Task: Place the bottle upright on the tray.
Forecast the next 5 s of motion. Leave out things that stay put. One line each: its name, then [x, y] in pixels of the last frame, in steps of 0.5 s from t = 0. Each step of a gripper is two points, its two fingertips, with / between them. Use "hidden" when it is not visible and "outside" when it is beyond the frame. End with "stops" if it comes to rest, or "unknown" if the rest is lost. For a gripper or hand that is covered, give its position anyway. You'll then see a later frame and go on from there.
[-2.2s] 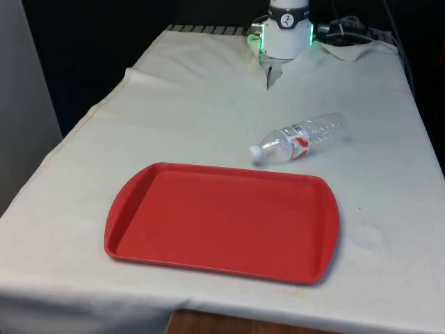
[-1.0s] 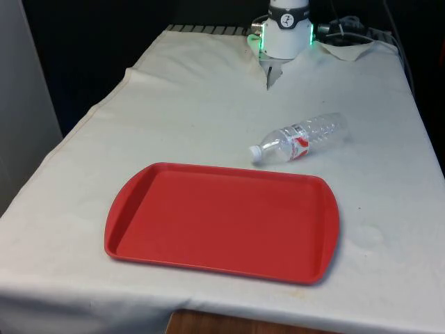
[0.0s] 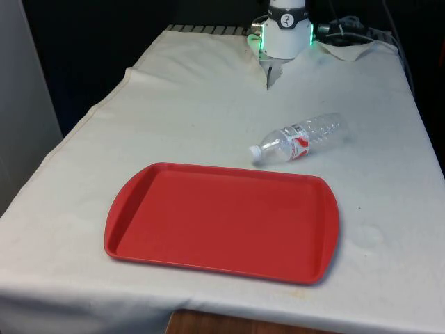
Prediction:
black two-finger gripper: outside [268, 0]/[307, 15] [266, 3]/[304, 19] [264, 6]/[303, 22] [264, 9]/[303, 25] [266, 17]/[304, 34] [270, 29]/[306, 47] [275, 42]/[309, 60] [280, 55]/[313, 73] [285, 66]/[317, 86] [287, 78]/[318, 98]

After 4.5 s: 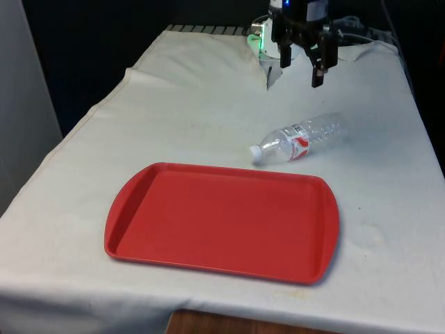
black two-finger gripper: [285, 66]/[317, 86] [287, 78]/[318, 98] [288, 88]/[318, 108] [288, 95]/[317, 115] [291, 101]/[320, 120] [295, 106]/[324, 124] [298, 111]/[327, 128] [297, 111]/[326, 128] [298, 111]/[328, 128] [301, 114]/[333, 129] [302, 116]/[334, 131]

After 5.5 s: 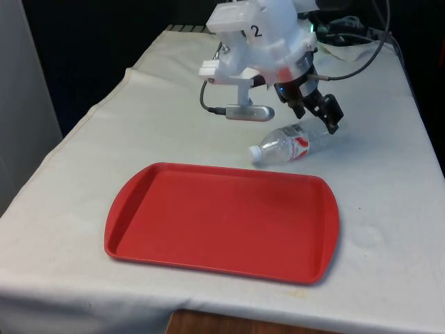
clear plastic bottle: [301, 138] [301, 138] [301, 138] [300, 138] [300, 138] [300, 138] [300, 138] [301, 138] [301, 137] [302, 136] [304, 127]
black two-finger gripper: [301, 117]/[333, 132] [288, 123]/[318, 139] [278, 129]/[307, 146] [275, 133]/[305, 150] [276, 133]/[307, 149] [277, 134]/[308, 150] [278, 134]/[309, 150] [280, 135]/[307, 149] [282, 135]/[304, 148] [285, 136]/[301, 147] [287, 127]/[303, 138]

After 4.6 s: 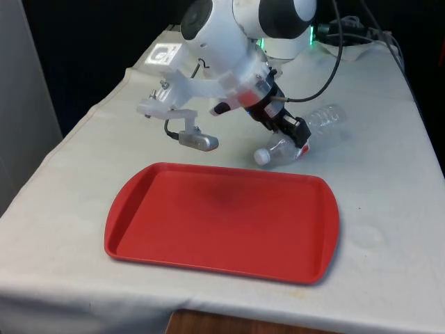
clear plastic bottle: [302, 135] [305, 125] [306, 120] [308, 110] [309, 97] [310, 86] [309, 77] [299, 79] [297, 74] [290, 69] [283, 63]
black two-finger gripper: [285, 135]/[301, 146] [288, 125]/[304, 136] [287, 121]/[303, 132] [289, 111]/[305, 122] [290, 98]/[307, 110] [291, 86]/[306, 97] [289, 77]/[304, 88] [281, 77]/[294, 89] [280, 72]/[293, 84] [274, 66]/[286, 78] [269, 60]/[279, 72]

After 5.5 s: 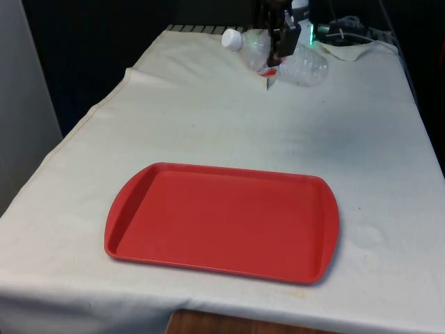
clear plastic bottle: [277, 58] [276, 62] [276, 67] [282, 68] [290, 68] [297, 69] [299, 68] [295, 69] [288, 69] [282, 68] [274, 69]
black two-finger gripper: [264, 54]/[273, 65] [265, 57]/[272, 69] [265, 60]/[271, 73] [271, 60]/[277, 74] [278, 59]/[285, 74] [285, 58]/[292, 74] [287, 57]/[295, 72] [284, 57]/[291, 72] [278, 56]/[284, 71] [273, 55]/[279, 69] [266, 55]/[271, 69]

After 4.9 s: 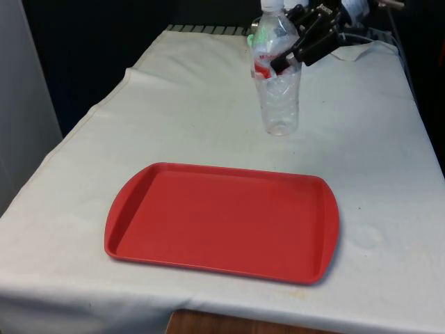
clear plastic bottle: [277, 68] [261, 70] [250, 70] [246, 68] [247, 66] [249, 65] [250, 67] [252, 78] [253, 95] [253, 106] [252, 106]
black two-finger gripper: [268, 54]/[274, 68] [255, 56]/[259, 70] [245, 57]/[247, 71] [241, 55]/[243, 68] [243, 51]/[245, 65] [245, 50]/[247, 63] [246, 52]/[247, 65] [247, 64]/[248, 77] [247, 80]/[248, 95] [247, 91]/[248, 106] [247, 92]/[248, 107]

